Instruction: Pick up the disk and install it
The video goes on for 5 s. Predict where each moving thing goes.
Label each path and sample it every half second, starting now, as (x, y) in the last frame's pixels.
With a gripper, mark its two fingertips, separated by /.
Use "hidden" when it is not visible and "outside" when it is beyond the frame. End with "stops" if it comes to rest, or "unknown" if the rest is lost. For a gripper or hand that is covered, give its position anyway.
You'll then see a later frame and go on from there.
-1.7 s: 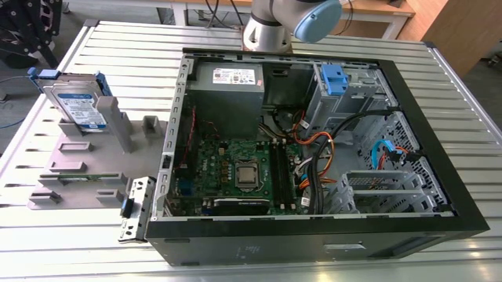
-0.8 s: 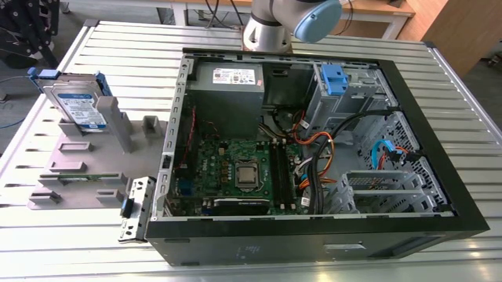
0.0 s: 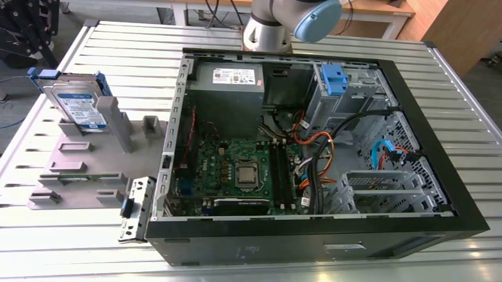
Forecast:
gripper: (52, 66)/(52, 66) (52, 66)/(52, 66) (52, 66)/(52, 66) (52, 66)/(52, 67) (52, 67)/(52, 67) (53, 68)/(53, 68) (54, 69)/(54, 69) (56, 69)/(56, 69) (60, 70)/(60, 70) (63, 71)/(63, 71) (64, 72)/(64, 72)

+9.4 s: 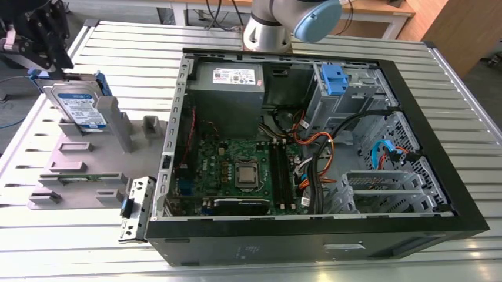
gripper: (67, 70)/(62, 78) (69, 65)/(59, 81) (70, 60)/(56, 84) (71, 59)/(55, 84) (71, 59)/(55, 84) (71, 59)/(55, 85) (72, 61)/(56, 86) (73, 62)/(57, 88) (74, 64)/(58, 89) stops

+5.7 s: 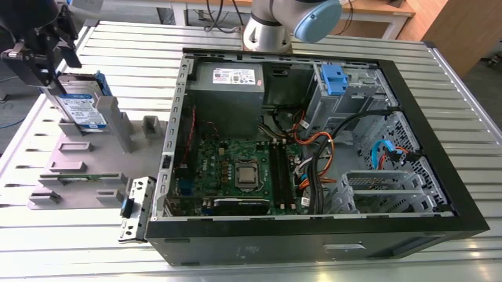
gripper: (76, 68)/(61, 94) (77, 70)/(63, 96) (79, 73)/(64, 98) (80, 75)/(66, 100) (80, 75)/(66, 100) (80, 75)/(66, 100) (80, 76)/(66, 100) (78, 81)/(70, 97) stops

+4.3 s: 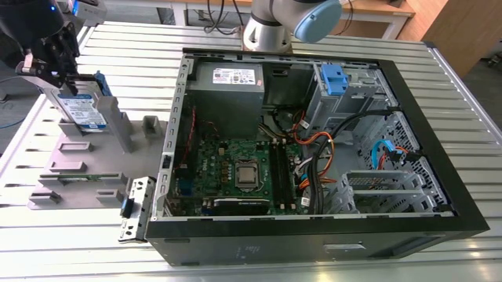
gripper: (78, 84)/(71, 95) (77, 83)/(71, 94) (77, 83)/(70, 94) (76, 82)/(70, 93) (76, 82)/(70, 93) (76, 82)/(70, 92) (75, 82)/(70, 92) (75, 80)/(69, 90) (73, 78)/(67, 87) stops

